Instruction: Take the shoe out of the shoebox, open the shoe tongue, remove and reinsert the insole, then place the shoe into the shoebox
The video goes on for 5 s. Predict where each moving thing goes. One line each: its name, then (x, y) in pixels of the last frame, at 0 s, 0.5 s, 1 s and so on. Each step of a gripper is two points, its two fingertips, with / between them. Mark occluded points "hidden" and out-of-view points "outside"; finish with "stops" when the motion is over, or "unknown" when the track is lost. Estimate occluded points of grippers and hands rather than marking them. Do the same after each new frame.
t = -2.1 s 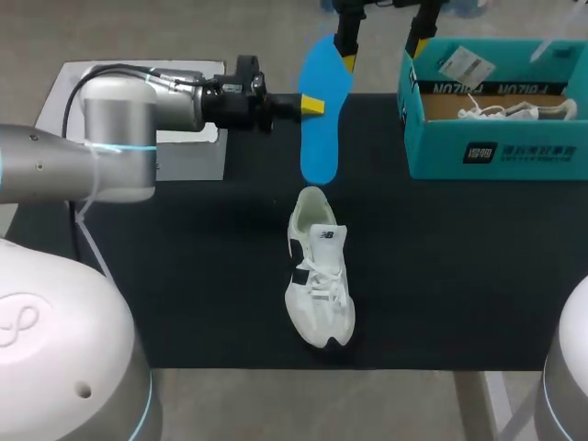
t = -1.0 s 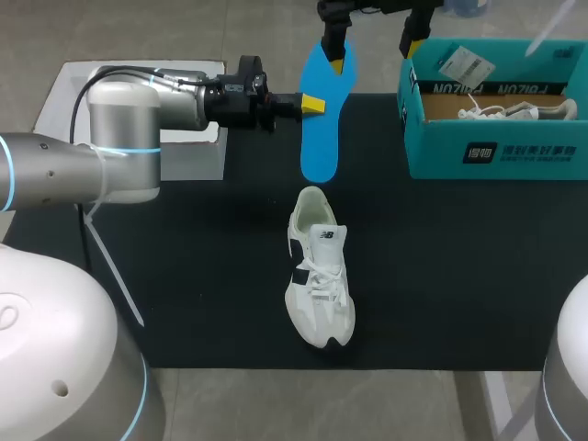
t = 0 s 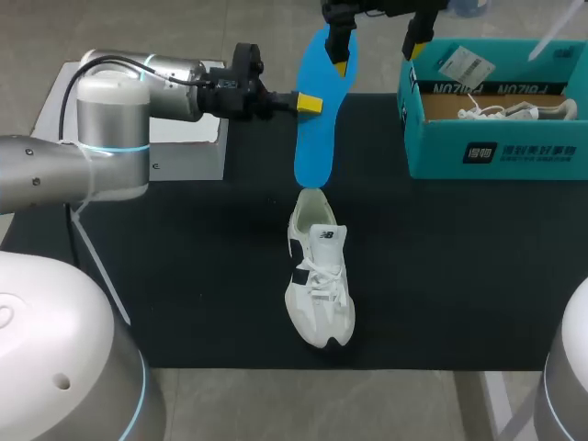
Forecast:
black and blue insole: (322, 106) (306, 112) (305, 116) (307, 119) (310, 122) (306, 136) (303, 151) (307, 130) (306, 106) (290, 128) (287, 138)
robot's left gripper: (322, 107)/(322, 107) (303, 122)/(302, 122) (305, 141)/(305, 142) (306, 140)/(305, 141) (307, 141)/(306, 143) (296, 158)/(295, 160) (305, 148)/(304, 150) (306, 139)/(305, 141) (314, 90)/(313, 92) (295, 111)/(295, 112) (289, 129)/(289, 131)

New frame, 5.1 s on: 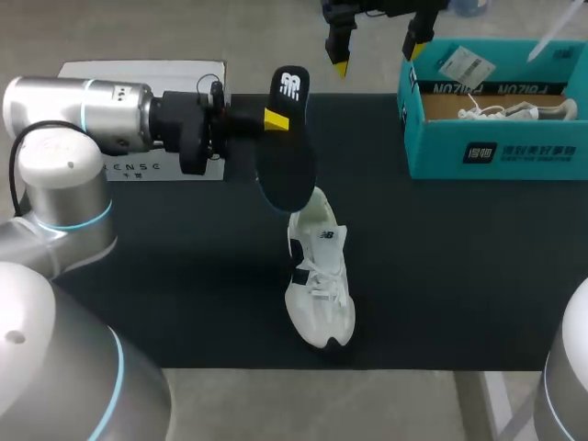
black and blue insole: (287, 140) (288, 130) (288, 130) (288, 130) (288, 130) (288, 130) (288, 130) (288, 130) (292, 130) (299, 128) (307, 127)
robot's left gripper: (288, 127)/(288, 128) (290, 117)/(290, 119) (290, 117)/(290, 118) (290, 117)/(290, 118) (290, 117)/(290, 118) (290, 117)/(290, 118) (290, 117)/(290, 118) (290, 117)/(290, 118) (290, 117)/(290, 118) (290, 116)/(290, 118) (277, 119)/(273, 144)
robot's right gripper: (342, 74)/(402, 61) (342, 74)/(402, 61) (350, 76)/(408, 72) (359, 82)/(406, 96) (361, 82)/(384, 106) (346, 92)/(356, 121) (316, 104)/(327, 130) (294, 113)/(306, 138) (296, 120)/(302, 135) (299, 126)/(299, 127) (314, 123)/(315, 124)

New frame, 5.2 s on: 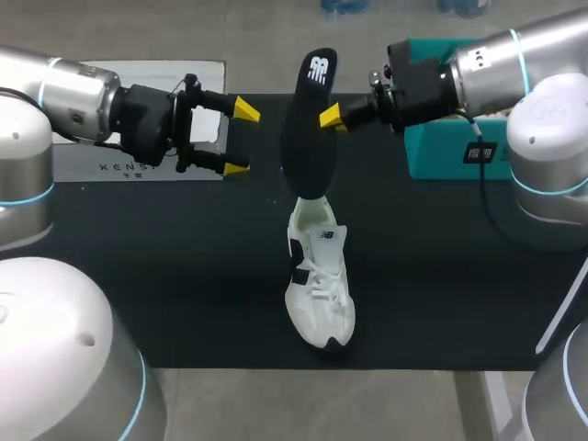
black and blue insole: (311, 126) (311, 126) (311, 126) (311, 126) (311, 126) (311, 126) (311, 126) (311, 126) (319, 122) (322, 130) (321, 139)
robot's left gripper: (257, 122)/(249, 163) (243, 123)/(233, 172) (244, 123)/(234, 172) (226, 125)/(208, 175) (198, 155)/(171, 205) (194, 162)/(166, 210) (190, 172)/(162, 218) (170, 187)/(145, 232) stops
robot's right gripper: (321, 122)/(321, 123) (321, 123)/(322, 124) (321, 123)/(321, 124) (321, 123)/(322, 124) (321, 123)/(321, 124) (321, 123)/(321, 124) (321, 123)/(321, 124) (321, 123)/(321, 124) (326, 125)/(327, 125) (333, 125)/(334, 126) (326, 142)/(327, 142)

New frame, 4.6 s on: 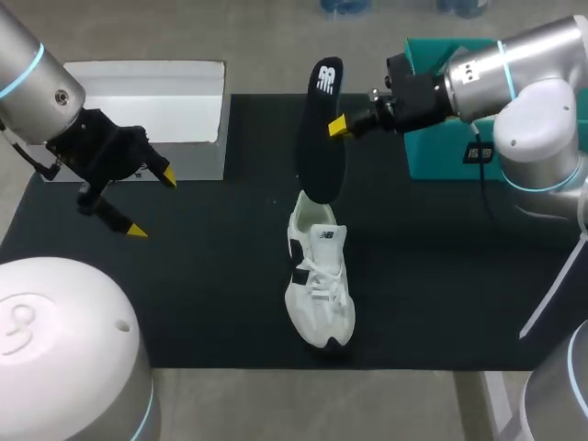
black and blue insole: (322, 132) (321, 140) (319, 148) (319, 146) (319, 155) (317, 170) (315, 187) (313, 205) (313, 214) stops
robot's right gripper: (330, 131)/(331, 131) (327, 144)/(328, 144) (325, 148)/(326, 149) (325, 148)/(326, 148) (326, 159)/(326, 159) (323, 175)/(324, 175) (321, 192)/(322, 192) (318, 219)/(319, 219) (312, 231)/(315, 231) (310, 211)/(318, 211) (319, 202)/(319, 202)

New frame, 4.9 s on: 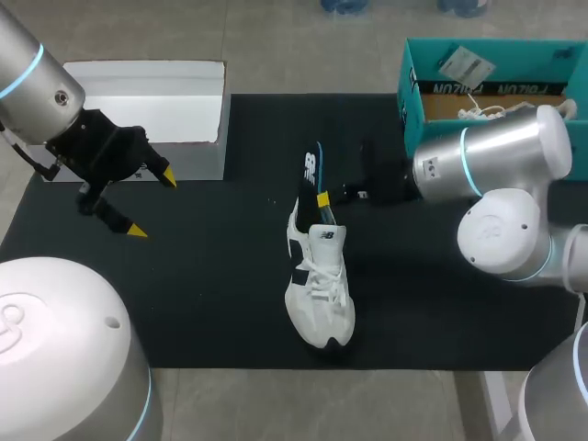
black and blue insole: (312, 211) (313, 210) (314, 215) (314, 220) (314, 227) (314, 235) (314, 242) (314, 251) (314, 259) (315, 264) (316, 264)
robot's right gripper: (318, 204)/(319, 204) (319, 203)/(324, 203) (315, 200)/(323, 200) (320, 201)/(320, 201) (315, 227)/(316, 228) (314, 233)/(319, 234) (314, 213)/(324, 214) (319, 206)/(319, 206) (318, 227)/(319, 227) (317, 243)/(318, 243) (309, 220)/(329, 221)

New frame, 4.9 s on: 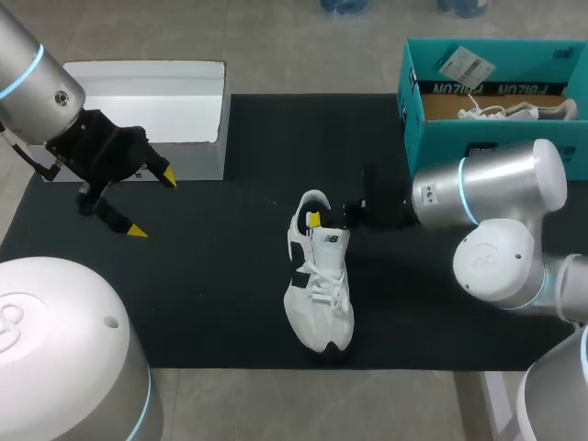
robot's right gripper: (310, 224)/(326, 225) (307, 214)/(330, 216) (315, 219)/(318, 219) (313, 230)/(314, 230) (305, 223)/(319, 224) (302, 192)/(333, 195) (298, 195)/(337, 209) (295, 194)/(340, 206) (306, 199)/(324, 201) (311, 210)/(312, 210) (312, 233)/(312, 233)

